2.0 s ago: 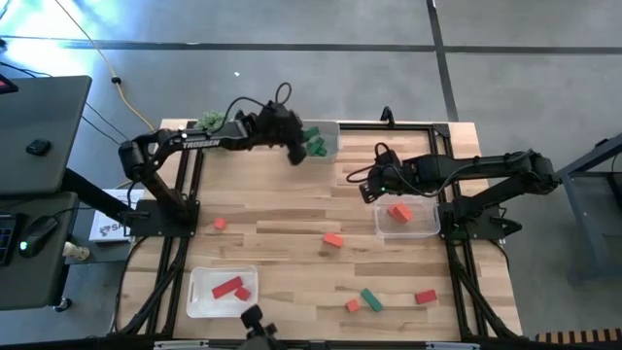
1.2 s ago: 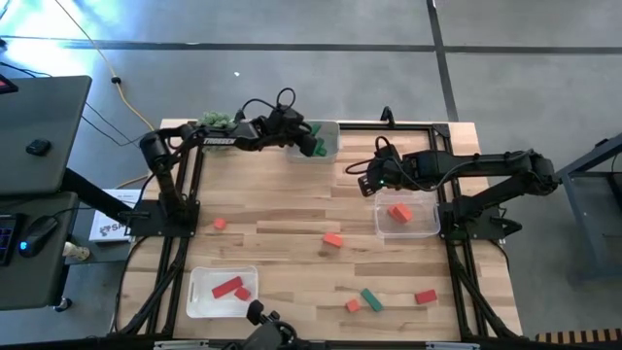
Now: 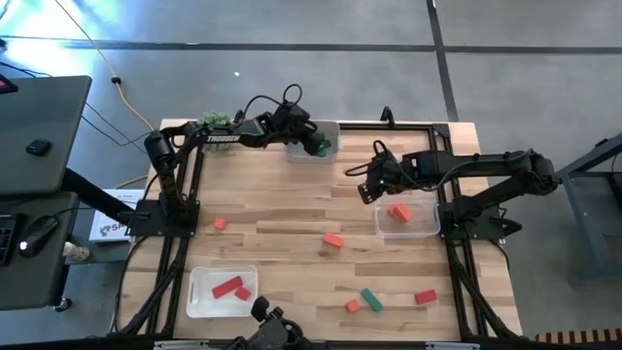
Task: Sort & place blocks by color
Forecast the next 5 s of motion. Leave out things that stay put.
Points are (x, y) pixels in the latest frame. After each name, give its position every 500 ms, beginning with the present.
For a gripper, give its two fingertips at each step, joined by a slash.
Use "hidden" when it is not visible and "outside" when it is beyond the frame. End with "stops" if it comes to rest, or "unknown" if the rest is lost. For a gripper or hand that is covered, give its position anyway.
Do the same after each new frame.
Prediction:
robot's left gripper: (311, 131)/(317, 135) (315, 124)/(320, 129) (310, 129)/(314, 137) (299, 171)/(300, 180) (299, 188)/(300, 198) (301, 188)/(303, 197) (301, 189)/(303, 198) (301, 189)/(303, 198) (301, 190)/(303, 198) (300, 192)/(303, 198) (299, 182)/(302, 186)
robot's right gripper: (367, 187)/(378, 182) (371, 213)/(382, 206) (382, 246)/(390, 236) (396, 269)/(401, 255) (416, 292)/(416, 272) (431, 303)/(427, 283) (434, 304)/(428, 285) (435, 304)/(430, 286) (430, 300)/(428, 292) (418, 299)/(419, 292) (378, 290)/(381, 284)

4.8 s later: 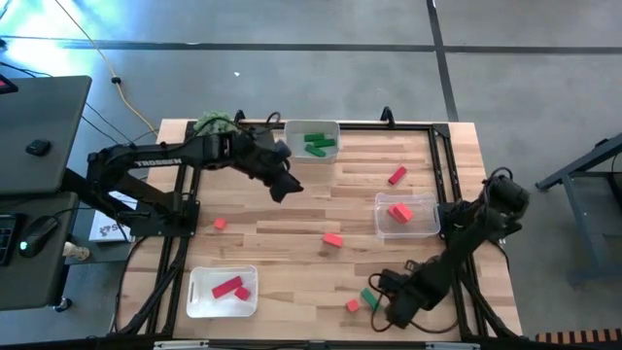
red block: hidden hidden hidden hidden (320, 168) hidden hidden hidden (294, 195) (255, 231) (226, 256)
robot's left gripper: (300, 185)/(303, 190) (298, 176)/(302, 180) (297, 170)/(302, 172) (296, 166)/(301, 167) (309, 166)/(314, 165) (318, 166)/(323, 165) (320, 163)/(322, 163) (319, 169)/(321, 169) (287, 192)/(289, 193) (249, 230)/(250, 232) (217, 258)/(217, 261)
robot's right gripper: (396, 300)/(398, 293) (354, 261)/(358, 255) (339, 216)/(342, 210) (329, 183)/(331, 176) (327, 171)/(328, 164) (326, 171)/(327, 163) (326, 171)/(328, 163) (325, 177)/(327, 165) (324, 187)/(328, 170) (320, 190)/(327, 175) (314, 188)/(323, 175)

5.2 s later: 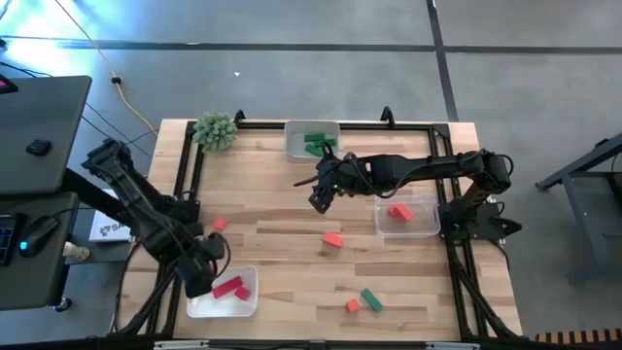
robot's left gripper: (207, 265)/(207, 267) (202, 271)/(202, 273) (205, 276)/(205, 279) (205, 273)/(205, 282) (209, 273)/(208, 283) (209, 264)/(209, 273) (225, 245)/(227, 255) (238, 212)/(242, 219) (243, 196)/(248, 203) (244, 189)/(249, 195) (246, 183)/(252, 188)
robot's right gripper: (313, 187)/(324, 176) (313, 187)/(324, 176) (313, 190)/(325, 179) (315, 214)/(325, 203) (327, 227)/(335, 215) (330, 237)/(336, 223) (331, 243)/(337, 230) (333, 246)/(338, 233) (337, 243)/(340, 238) (344, 227)/(346, 221) (364, 193)/(367, 187)

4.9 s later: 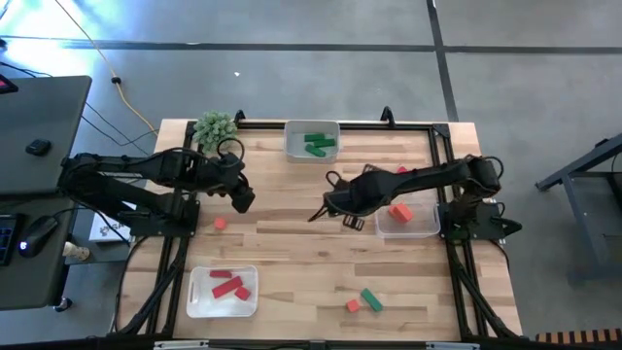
orange block: hidden hidden (393, 208) (393, 209) (393, 212) (389, 218) (386, 224) stops
robot's left gripper: (246, 184)/(252, 189) (246, 180)/(253, 185) (248, 176)/(255, 180) (248, 175)/(254, 179) (248, 175)/(254, 179) (248, 175)/(254, 179) (247, 180)/(254, 185) (236, 190)/(247, 193) (221, 211)/(234, 213) (214, 217)/(227, 219) (211, 221)/(223, 224)
robot's right gripper: (357, 199)/(360, 193) (387, 195)/(391, 190) (389, 214)/(394, 210) (390, 216)/(394, 213) (397, 215)/(402, 211) (396, 215)/(403, 208) (393, 214)/(401, 207) (385, 206)/(394, 198) (383, 204)/(392, 196) stops

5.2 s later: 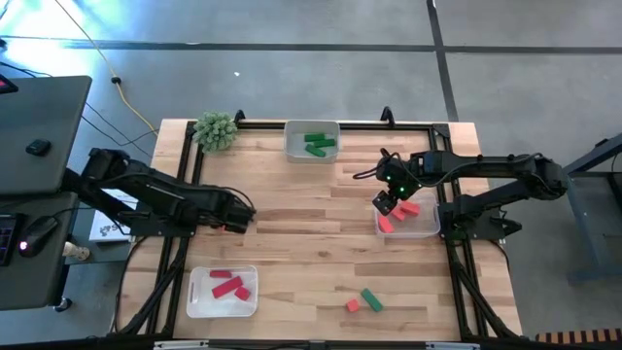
small orange cube: (220, 224) hidden hidden (288, 202) (295, 193) (302, 175) (306, 173) (309, 170) (313, 168) (315, 167) (317, 165)
robot's left gripper: (214, 223)/(226, 225) (214, 223)/(223, 226) (229, 225)/(235, 227) (272, 214)/(276, 216) (293, 193)/(296, 195) (302, 176)/(303, 176) (305, 168)/(305, 168) (310, 170)/(310, 169) (313, 170)/(314, 169) stops
robot's right gripper: (380, 203)/(389, 195) (380, 203)/(389, 195) (379, 203)/(387, 195) (361, 203)/(366, 195) (343, 193)/(348, 185) (330, 166)/(335, 153) (325, 170)/(328, 152) (318, 177)/(320, 158) (316, 177)/(318, 159) (316, 176)/(319, 158) (317, 171)/(318, 163)

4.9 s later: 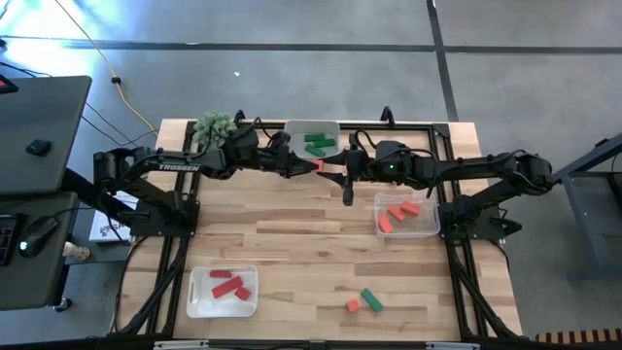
small orange cube: (317, 165) (319, 163) (322, 163) hidden hidden hidden hidden (405, 225) stops
robot's left gripper: (318, 170)/(318, 169) (318, 169)/(317, 170) (314, 162)/(315, 164) (310, 156)/(311, 158) (308, 160)/(309, 164) stops
robot's right gripper: (317, 171)/(318, 163) (318, 170)/(320, 162) (322, 170)/(324, 164) (337, 181)/(340, 175) (368, 203)/(372, 199) (404, 218)/(409, 214) (407, 218)/(413, 215) (407, 223)/(413, 220) (403, 225)/(411, 220) (405, 227)/(416, 219) (391, 218)/(402, 212)

